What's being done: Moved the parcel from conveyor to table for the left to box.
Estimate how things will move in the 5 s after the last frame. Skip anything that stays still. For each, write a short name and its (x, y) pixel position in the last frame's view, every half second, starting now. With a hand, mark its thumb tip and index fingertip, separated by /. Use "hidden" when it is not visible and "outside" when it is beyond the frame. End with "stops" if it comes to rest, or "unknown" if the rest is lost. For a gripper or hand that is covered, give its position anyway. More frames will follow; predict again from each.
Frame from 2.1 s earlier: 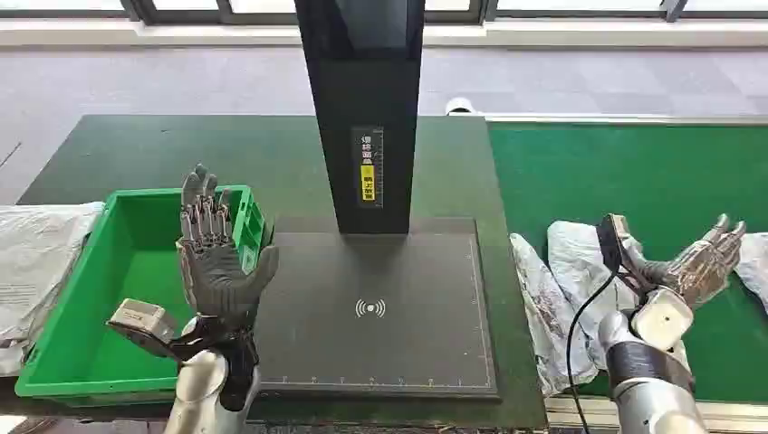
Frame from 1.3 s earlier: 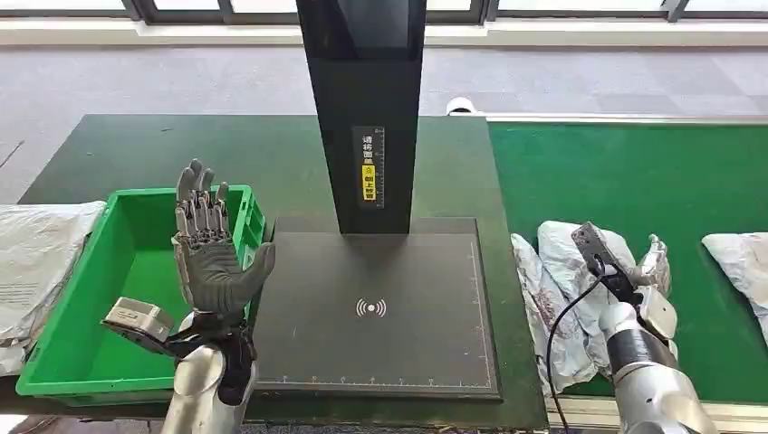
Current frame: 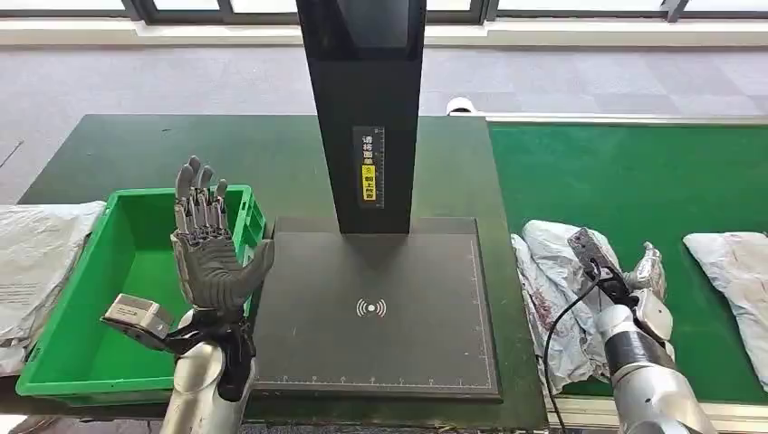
crumpled white parcel: (588, 300) (586, 300) (584, 302) (584, 304) (580, 295) (602, 256) (592, 217) (493, 228) (442, 257) (391, 287) (358, 305)
flat white parcel with red print: (744, 303) (740, 308) (736, 312) (726, 313) (721, 313) (717, 311) (714, 313) (707, 313) (702, 313) (698, 313) (692, 313)
left robot hand: (268, 241)/(222, 181) (268, 241)/(222, 181) (271, 241)/(228, 181) (272, 242)/(230, 182) (270, 243)/(227, 184) (264, 244)/(220, 186) (266, 245)/(222, 185) (276, 247)/(233, 185) (282, 243)/(240, 182) (288, 240)/(248, 179) (292, 237)/(251, 177)
right robot hand: (594, 258)/(649, 245) (593, 258)/(648, 245) (562, 291)/(588, 279) (559, 294)/(584, 285) (560, 279)/(584, 271) (605, 240)/(642, 233) (610, 210)/(656, 203) (503, 208)/(537, 202) (450, 228)/(479, 217) (398, 248)/(421, 233) (360, 263)/(378, 232)

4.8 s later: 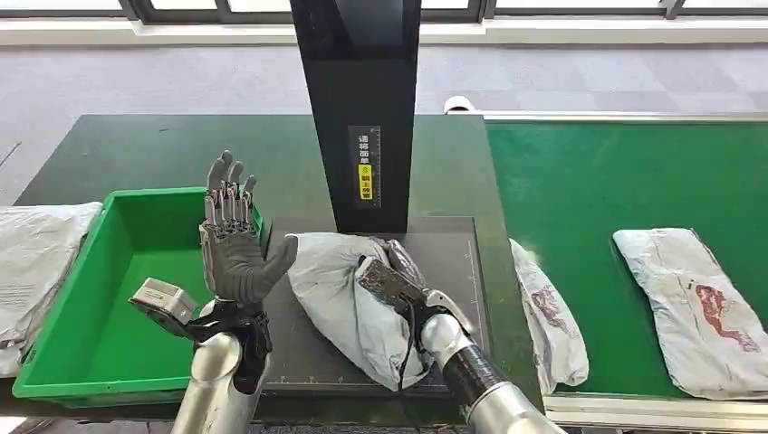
crumpled white parcel: (360, 305) (355, 307) (355, 313) (355, 313) (355, 314) (360, 316) (366, 319) (370, 317) (357, 306) (344, 296) (234, 223)
flat white parcel with red print: (695, 313) (689, 313) (683, 313) (676, 313) (670, 313) (662, 316) (655, 322) (648, 322) (636, 320) (624, 318) (615, 316)
left robot hand: (292, 237)/(252, 177) (292, 237)/(250, 177) (295, 236)/(244, 187) (300, 238)/(247, 190) (323, 272)/(297, 223) (343, 294)/(343, 245) (354, 298)/(358, 252) (363, 302)/(363, 268) (346, 288)/(346, 261) (329, 273)/(329, 253) (210, 216)/(195, 189)
right robot hand: (366, 260)/(386, 242) (350, 267)/(365, 217) (415, 224)/(473, 165) (423, 213)/(489, 154) (541, 215)/(656, 189) (636, 223)/(765, 230) (659, 228)/(766, 252) (681, 232)/(766, 270) (686, 237)/(766, 276) (690, 241)/(766, 282) (681, 243)/(766, 280)

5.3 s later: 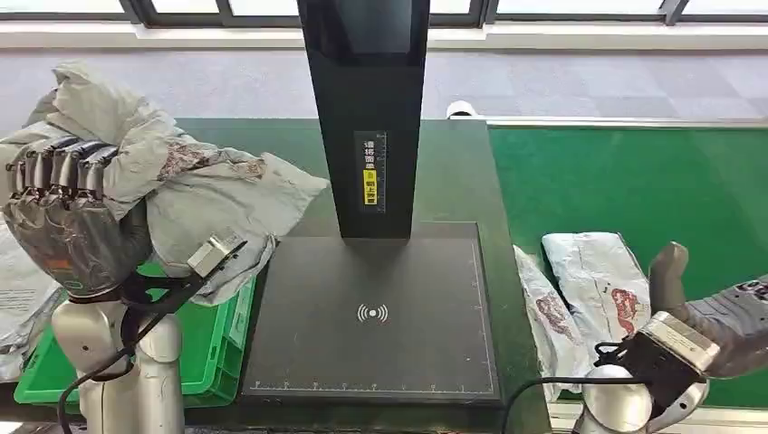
crumpled white parcel: (168, 180) (141, 197) (123, 214) (136, 226) (146, 237) (146, 241) (146, 245) (142, 248) (136, 253) (133, 258) (137, 260)
flat white parcel with red print: (610, 315) (604, 315) (598, 314) (595, 313) (593, 313) stops
left robot hand: (139, 182)/(115, 151) (115, 200)/(86, 169) (99, 216)/(57, 181) (114, 228)/(32, 170) (124, 239)/(11, 166) (111, 246)/(7, 188) (99, 252)/(3, 209) (90, 258)/(0, 224) (87, 262)/(0, 228) (82, 265)/(0, 234) (93, 259)/(0, 220)
right robot hand: (676, 245)/(766, 278) (673, 246)/(766, 277) (670, 247)/(766, 275) (664, 247)/(766, 274) (658, 247)/(766, 271) (650, 246)/(766, 265) (642, 246)/(765, 259) (637, 246)/(764, 254) stops

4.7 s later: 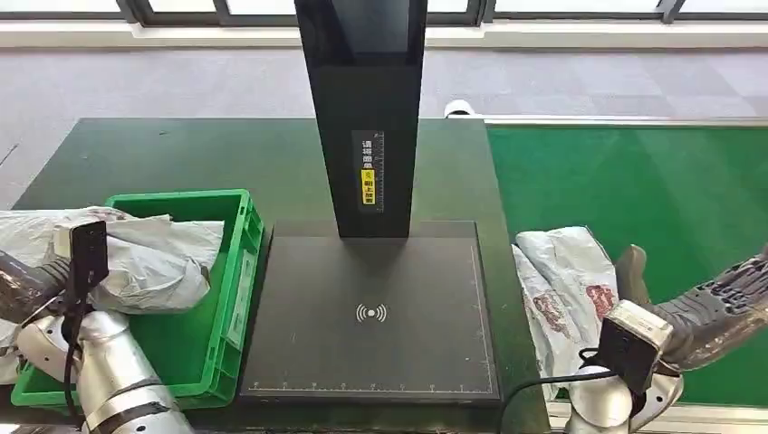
crumpled white parcel: (132, 260) (141, 259) (146, 258) (148, 260) (153, 270) (157, 281) stops
left robot hand: (79, 266)/(0, 236) (102, 255)/(0, 208) (114, 246)/(0, 198) (115, 240)/(10, 200) (129, 231)/(34, 186) (144, 222)/(59, 171) (124, 224)/(44, 177) (96, 229)/(20, 188) (79, 230)/(6, 191) (79, 229)/(6, 185) (82, 228)/(8, 185)
right robot hand: (634, 247)/(764, 251) (636, 248)/(765, 254) (637, 248)/(766, 257) (638, 249)/(766, 258) (641, 250)/(766, 262) (644, 251)/(766, 265) (626, 257)/(738, 262) (604, 263)/(704, 256) (589, 272)/(672, 263) (586, 282)/(658, 280) (580, 294)/(644, 293)

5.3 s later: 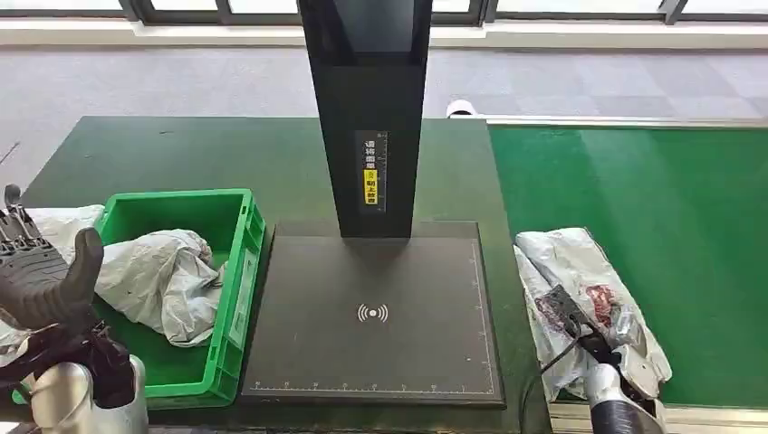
flat white parcel with red print: (590, 312) (580, 307) (574, 309) (631, 240) (688, 170) (525, 195) (432, 241) (395, 280) (371, 293) (368, 294) (372, 299)
left robot hand: (89, 229)/(12, 187) (89, 231)/(12, 187) (88, 235)/(10, 192) (82, 238)/(5, 208) (77, 240)/(1, 225) (106, 221)/(29, 185) (133, 213)/(59, 169) (143, 209)/(72, 165) (149, 209)/(82, 165) (152, 209)/(86, 166) (194, 217)/(128, 169)
right robot hand: (571, 309)/(619, 308) (564, 324)/(593, 319) (560, 328)/(583, 324) (625, 299)/(654, 293) (690, 270)/(725, 262) (541, 246)/(561, 227) (427, 271)/(439, 247) (387, 302)/(395, 278) (367, 303)/(359, 284) (381, 309)/(366, 265) (431, 302)/(494, 236)

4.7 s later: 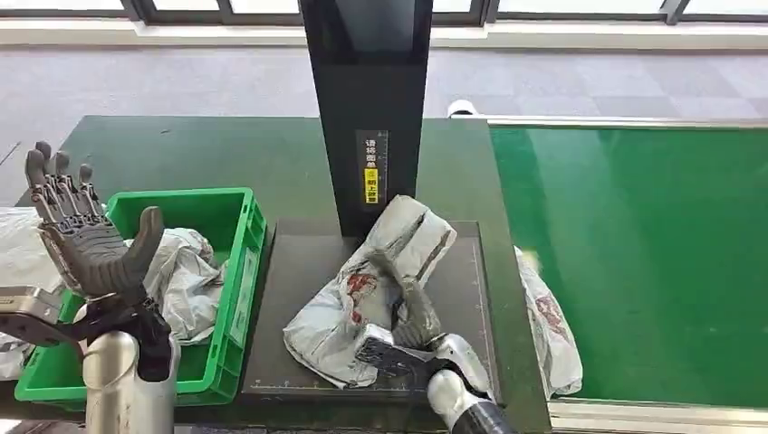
flat white parcel with red print: (368, 294) (374, 302) (377, 306) (381, 305) (382, 303) (374, 294) (366, 285) (349, 277) (325, 258) (186, 179) (80, 147)
left robot hand: (152, 209)/(86, 167) (222, 223)/(156, 170) (309, 255)/(257, 171) (354, 304)/(345, 235) (386, 342)/(410, 290) (382, 332)/(397, 292) (379, 321)/(384, 294) (359, 306)/(364, 282) (341, 285)/(342, 255) (203, 228)/(202, 207) (90, 198)/(89, 181)
right robot hand: (390, 313)/(373, 255) (458, 295)/(574, 223) (522, 281)/(703, 218) (544, 277)/(735, 221) (562, 274)/(759, 224) (568, 271)/(761, 226) (575, 267)/(763, 229) stops

